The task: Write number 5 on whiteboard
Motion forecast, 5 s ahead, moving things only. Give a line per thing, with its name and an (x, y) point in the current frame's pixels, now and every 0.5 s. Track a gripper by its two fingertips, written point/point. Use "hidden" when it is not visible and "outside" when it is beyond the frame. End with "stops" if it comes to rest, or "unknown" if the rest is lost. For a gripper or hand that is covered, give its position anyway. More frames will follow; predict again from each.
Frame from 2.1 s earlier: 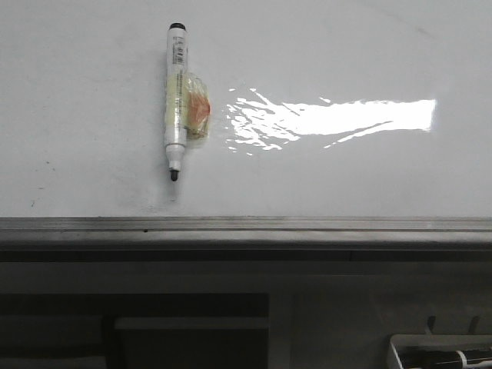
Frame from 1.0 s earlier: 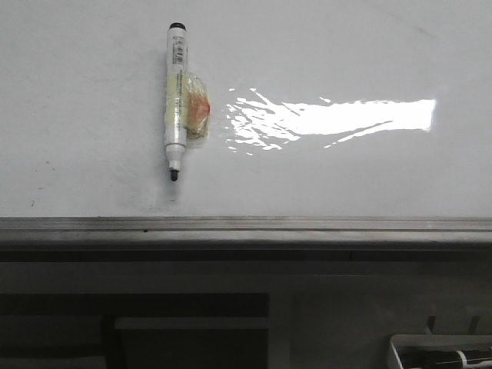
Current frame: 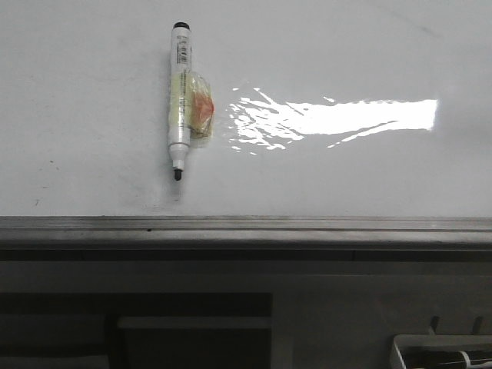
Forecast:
white marker with taped red magnet: (178, 102) (178, 102) (178, 102) (189, 110) (207, 124) (212, 154) (222, 160) (242, 148) (232, 91) (243, 83) (241, 100)
left gripper: outside outside (167, 105)/(103, 128) (187, 146)/(135, 156) (203, 184)/(171, 179) (159, 233)/(152, 187) (164, 235)/(163, 180) (190, 226)/(187, 167) (170, 175)/(168, 115) (176, 174)/(172, 109) (171, 189)/(169, 121)
right gripper: outside outside outside outside outside outside (235, 168)/(212, 114) (219, 142)/(199, 97) (329, 15)/(317, 0) (189, 157)/(171, 112) (182, 146)/(165, 103)

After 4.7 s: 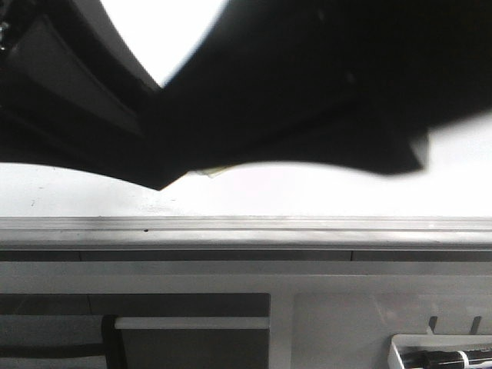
white marker with taped red magnet: (246, 89) (238, 108) (314, 146) (319, 69) (310, 9) (322, 15) (321, 41) (322, 66) (341, 90) (358, 127) (329, 106)
left gripper: (174, 178)/(169, 109) (169, 196)/(169, 129) (166, 152)/(161, 75) outside outside outside outside outside outside outside outside
right gripper: (173, 160)/(151, 114) (188, 137)/(174, 95) (274, 171)/(258, 131) (292, 83)/(281, 53) (294, 12)/(287, 1) (305, 19)/(296, 2) (301, 46)/(292, 26) (300, 71)/(292, 51) (317, 96)/(307, 76) (335, 133)/(326, 112) (303, 111)/(294, 90)

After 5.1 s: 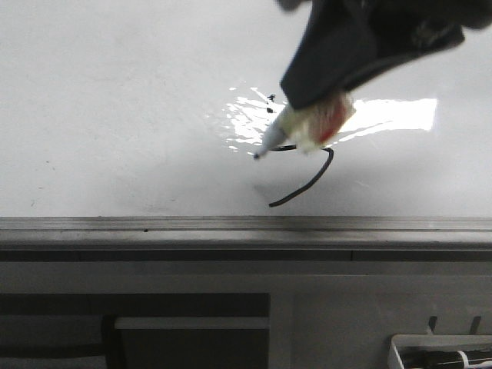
white marker with taped red magnet: (321, 98) (319, 67) (318, 50) (318, 57) (319, 63) (319, 66) (341, 65) hidden hidden hidden (256, 55)
right gripper: (294, 103)/(285, 82) (294, 71)/(285, 50) (295, 55)/(286, 33) (295, 62)/(286, 42) (296, 70)/(287, 50) (296, 73)/(288, 53) (317, 71)/(309, 51) outside outside outside (214, 69)/(197, 25)

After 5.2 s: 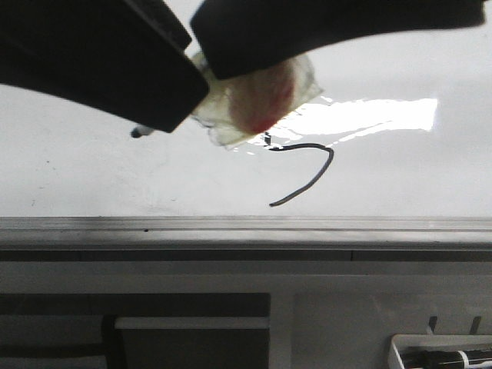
white marker with taped red magnet: (256, 55) (250, 59) (244, 62) (238, 69) (232, 80) (224, 53) (201, 11) (230, 23) (178, 42) (183, 74) (182, 79)
left gripper: (191, 110)/(183, 48) (194, 136)/(181, 66) (197, 162)/(180, 85) (197, 183)/(177, 101) (188, 185)/(171, 108) (199, 161)/(174, 104) (212, 79)/(178, 83) (245, 85)/(215, 88) (198, 95)/(171, 98) (205, 125)/(176, 130) (207, 121)/(175, 129)
right gripper: (214, 69)/(197, 25) (206, 75)/(188, 30) (198, 81)/(180, 34) (191, 90)/(171, 43) (180, 101)/(159, 54) (158, 77)/(138, 23) outside outside outside outside outside

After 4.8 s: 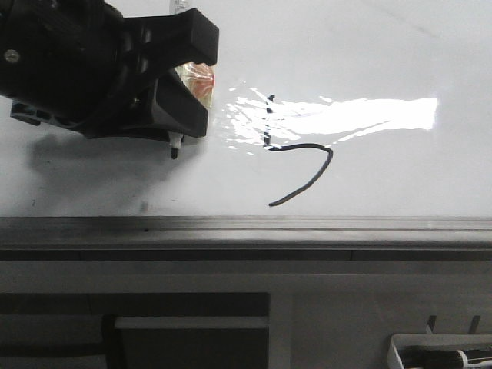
white marker with taped red magnet: (181, 73) (184, 88) (182, 92) stops
left gripper: (204, 124)/(175, 129) (211, 118)/(174, 128) (226, 95)/(160, 117) (218, 49)/(138, 68) (192, 0)/(117, 6) outside outside outside outside outside outside

